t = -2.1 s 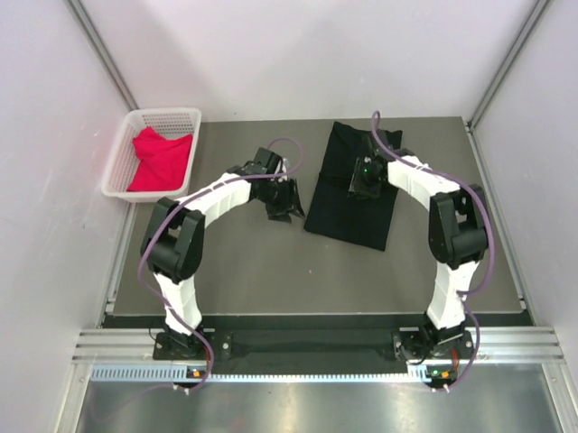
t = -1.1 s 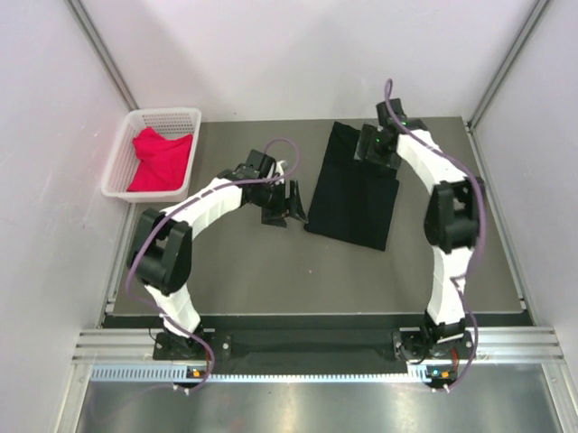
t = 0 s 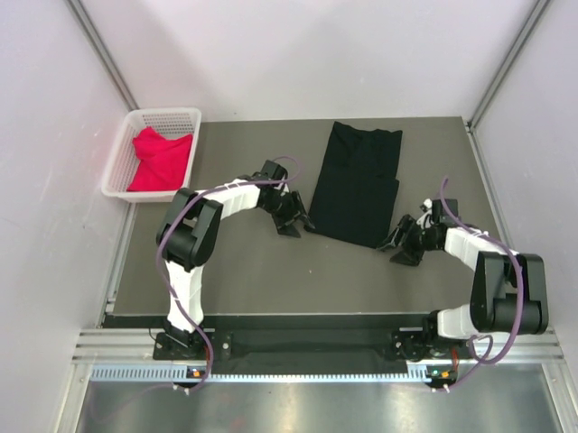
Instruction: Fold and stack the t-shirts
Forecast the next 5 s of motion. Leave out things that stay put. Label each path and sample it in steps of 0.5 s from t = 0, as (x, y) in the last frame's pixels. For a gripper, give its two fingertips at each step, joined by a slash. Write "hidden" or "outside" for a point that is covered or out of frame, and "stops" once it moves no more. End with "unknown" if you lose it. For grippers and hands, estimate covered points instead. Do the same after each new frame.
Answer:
black t-shirt with blue star print: (356, 187) (356, 187) (356, 187) (343, 213) (333, 233) (331, 226) (330, 208) (330, 203) stops
robot's left gripper: (301, 235)/(313, 227) (308, 231)/(312, 229) (310, 229)/(310, 229) (289, 259)/(289, 259) (289, 297)/(289, 297) (289, 221)/(289, 221) (294, 179)/(294, 179) (296, 174)/(296, 174) (296, 173)/(296, 173) (299, 171)/(299, 171) (284, 159)/(295, 150)
robot's right gripper: (379, 247)/(391, 258) (376, 239)/(386, 250) (380, 245)/(381, 245) (373, 266)/(373, 266) (376, 300)/(376, 300) (373, 238)/(374, 238) (368, 183)/(368, 183) (363, 178)/(364, 178) (362, 176)/(363, 176) (362, 175)/(363, 176) (371, 153)/(382, 162)

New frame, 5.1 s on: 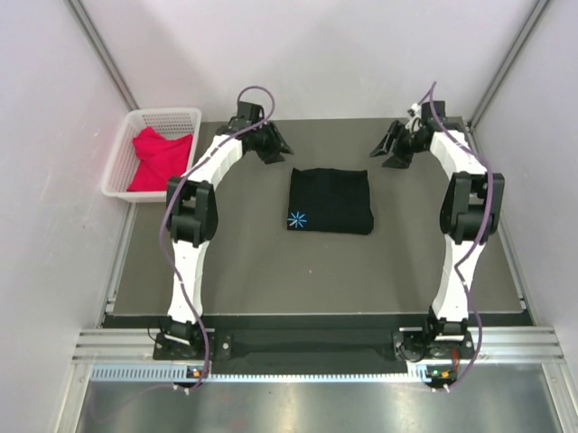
robot's left gripper: (285, 159)/(293, 153) (319, 181)/(320, 180) (314, 176)/(315, 176) (304, 161)/(305, 159) (319, 178)/(320, 176) (308, 214)/(308, 213) (312, 205)/(313, 204) (302, 222)/(302, 221) (305, 208)/(306, 208) (298, 227)/(299, 227) (313, 189)/(314, 188)
robot's right gripper: (369, 156)/(381, 165) (344, 193)/(344, 194) (347, 174)/(347, 174) (355, 165)/(355, 165) (357, 166)/(358, 167) (348, 220)/(349, 221) (333, 207)/(334, 208) (341, 227)/(341, 227) (347, 215)/(348, 215) (365, 228)/(366, 228) (342, 206)/(342, 207)

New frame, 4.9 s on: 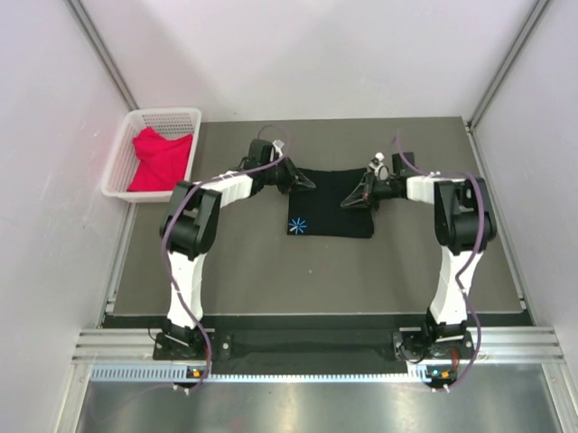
black t-shirt with blue star print: (331, 203) (331, 203) (331, 203) (331, 203) (331, 203) (331, 203) (334, 202) (348, 199) (386, 182) (423, 162) (435, 150)
robot's left gripper: (313, 187)/(314, 186) (294, 181)/(295, 180) (303, 168)/(304, 167) (341, 188)/(343, 187) (329, 208)/(330, 206) (325, 189)/(327, 187) (311, 184)/(313, 182) (295, 187)/(297, 185) (278, 212)/(281, 210) stops
robot's right gripper: (343, 204)/(343, 205) (367, 194)/(367, 195) (343, 168)/(344, 169) (359, 170)/(360, 172) (370, 160)/(379, 170) (366, 176)/(375, 183) (355, 181)/(363, 187) (363, 189)/(364, 189) (426, 157)/(427, 157) (447, 142)/(447, 142) (457, 138)/(458, 138)

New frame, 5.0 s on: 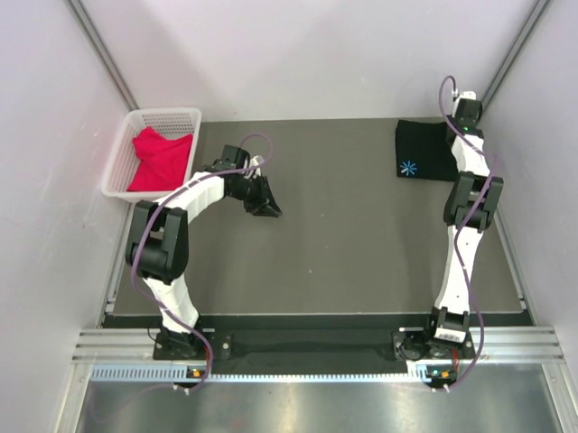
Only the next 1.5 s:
robot's right gripper: (457, 137)/(458, 137) (458, 125)/(459, 125) (451, 126)/(472, 126) (434, 110)/(468, 112)

